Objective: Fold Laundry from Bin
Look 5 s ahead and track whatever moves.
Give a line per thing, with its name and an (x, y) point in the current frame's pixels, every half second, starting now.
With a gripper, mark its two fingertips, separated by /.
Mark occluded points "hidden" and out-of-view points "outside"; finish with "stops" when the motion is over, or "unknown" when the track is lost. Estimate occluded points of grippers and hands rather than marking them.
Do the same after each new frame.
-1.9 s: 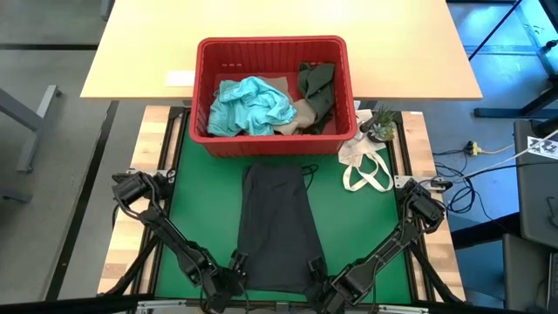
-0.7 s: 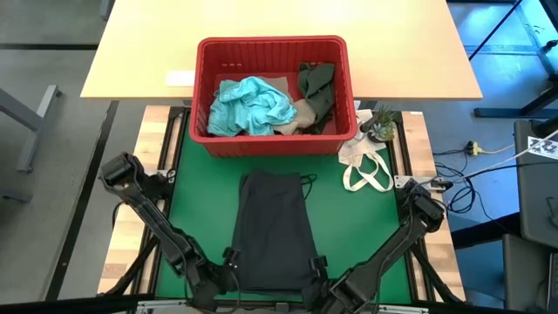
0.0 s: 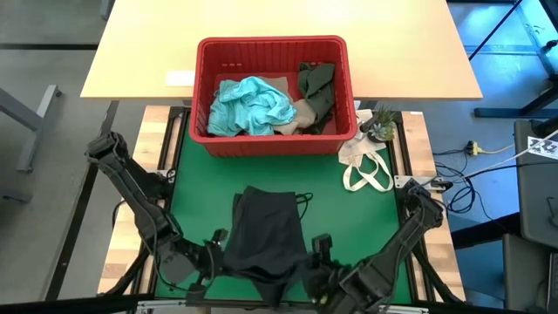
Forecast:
dark gray drawstring pants: (267, 241) (268, 226) (268, 211) (268, 201) (266, 195) stops
robot's left gripper: (236, 273)/(236, 274) (235, 218)/(235, 219) (233, 191)/(233, 191) (236, 176)/(236, 176) (237, 165)/(238, 166) (235, 160)/(239, 168) (239, 156)/(243, 163) (242, 159)/(246, 167) (244, 193)/(245, 202) (253, 207)/(254, 215) (242, 203)/(244, 211)
robot's right gripper: (304, 257)/(304, 256) (301, 206)/(301, 205) (301, 180)/(301, 179) (302, 175)/(302, 175) (301, 175)/(301, 174) (304, 175)/(304, 164) (306, 169)/(307, 155) (308, 170)/(308, 156) (308, 183)/(307, 168) (292, 193)/(289, 179) (294, 196)/(293, 183)

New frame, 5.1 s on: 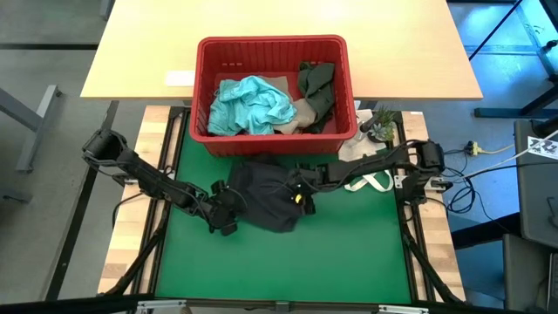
robot's right gripper: (294, 201)/(293, 188) (290, 217)/(289, 203) (287, 210)/(284, 196) (290, 206)/(287, 192) (296, 204)/(293, 192) (302, 201)/(301, 195) (300, 197)/(299, 190) (299, 196)/(297, 183) (295, 207)/(290, 195) (297, 213)/(291, 203) (299, 208)/(298, 205)

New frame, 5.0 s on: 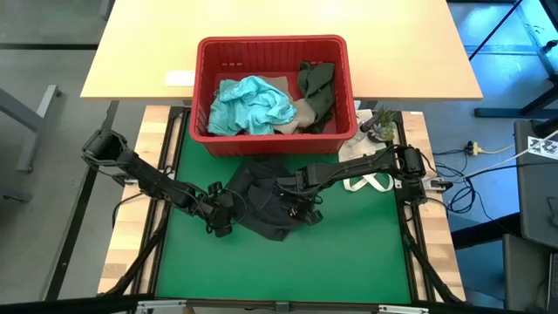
dark gray drawstring pants: (266, 198) (266, 197) (266, 196) (266, 195) (267, 195) (268, 195) (270, 199) (273, 206) (276, 214) (278, 219) (278, 219)
robot's left gripper: (235, 207)/(236, 215) (235, 207)/(236, 215) (235, 207)/(237, 215) (242, 209)/(244, 217) (248, 204)/(249, 213) (245, 203)/(247, 212) (245, 202)/(247, 211) (252, 204)/(253, 212) (266, 205)/(266, 214) (267, 205)/(266, 213) (261, 207)/(260, 215)
robot's right gripper: (299, 208)/(298, 205) (306, 187)/(305, 186) (312, 187)/(311, 184) (312, 188)/(310, 178) (316, 195)/(315, 184) (276, 222)/(275, 210) (276, 237)/(275, 225) (301, 255)/(296, 245) (308, 259)/(302, 248) stops

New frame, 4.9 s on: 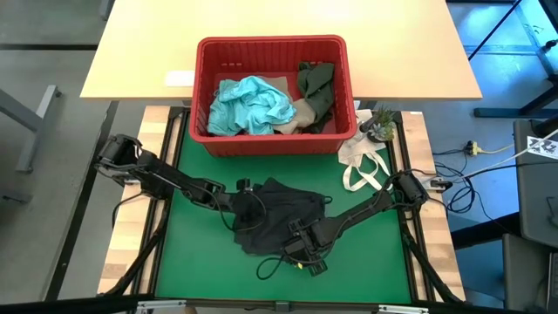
dark gray drawstring pants: (278, 219) (278, 219) (278, 219) (278, 218) (278, 216) (279, 216) (279, 216) (280, 211) (281, 205) (281, 199) (281, 197)
robot's left gripper: (261, 206)/(261, 214) (259, 212)/(258, 219) (259, 210)/(259, 210) (250, 197)/(250, 197) (250, 197)/(250, 197) (250, 197)/(250, 197) (250, 197)/(250, 197) (250, 195)/(250, 195) (250, 186)/(250, 187) (250, 180)/(250, 181) (249, 178)/(250, 179)
robot's right gripper: (307, 258)/(302, 247) (307, 258)/(302, 247) (307, 258)/(302, 247) (307, 258)/(302, 247) (304, 245)/(300, 233) (308, 211)/(304, 199) (318, 204)/(315, 193) (318, 196)/(317, 192) (326, 181)/(326, 181) (325, 173)/(325, 172) (326, 174)/(327, 168)

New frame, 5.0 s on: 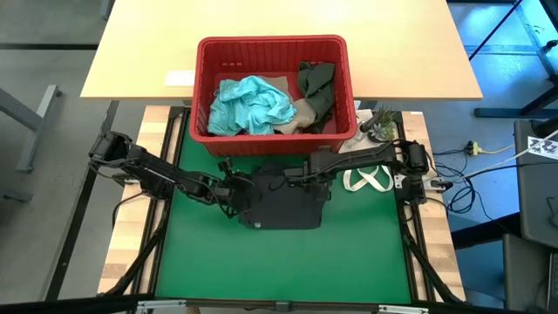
robot's left gripper: (249, 178)/(250, 179) (247, 174)/(250, 183) (247, 171)/(250, 180) (255, 187)/(256, 197) (257, 203)/(257, 213) (254, 210)/(254, 220) (250, 222)/(249, 231) (247, 201)/(248, 211) (252, 205)/(253, 215) (255, 220)/(255, 229) (250, 214)/(250, 224)
robot's right gripper: (326, 174)/(327, 168) (327, 176)/(328, 162) (339, 165)/(339, 151) (334, 173)/(338, 158) (317, 206)/(319, 191) (313, 214)/(316, 200) (304, 206)/(308, 193) (308, 212)/(311, 199) (301, 209)/(304, 194) (306, 200)/(309, 186) (304, 227)/(304, 211)

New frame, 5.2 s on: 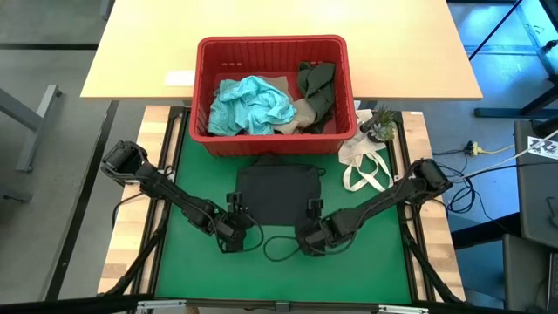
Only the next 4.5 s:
dark gray drawstring pants: (277, 194) (277, 194) (275, 199) (262, 207) (255, 213) stops
robot's left gripper: (249, 215)/(249, 225) (244, 211)/(243, 220) (234, 210)/(234, 210) (215, 194)/(214, 195) (215, 191)/(214, 195) (210, 185)/(208, 193) (217, 197)/(217, 205) (219, 208)/(219, 215) stops
robot's right gripper: (304, 230)/(304, 215) (305, 226)/(305, 217) (290, 235)/(290, 234) (258, 245)/(258, 244) (248, 261)/(247, 253) (254, 236)/(253, 221) (252, 203)/(255, 191) (251, 192)/(256, 182) (252, 200)/(257, 190) (251, 194)/(257, 184)

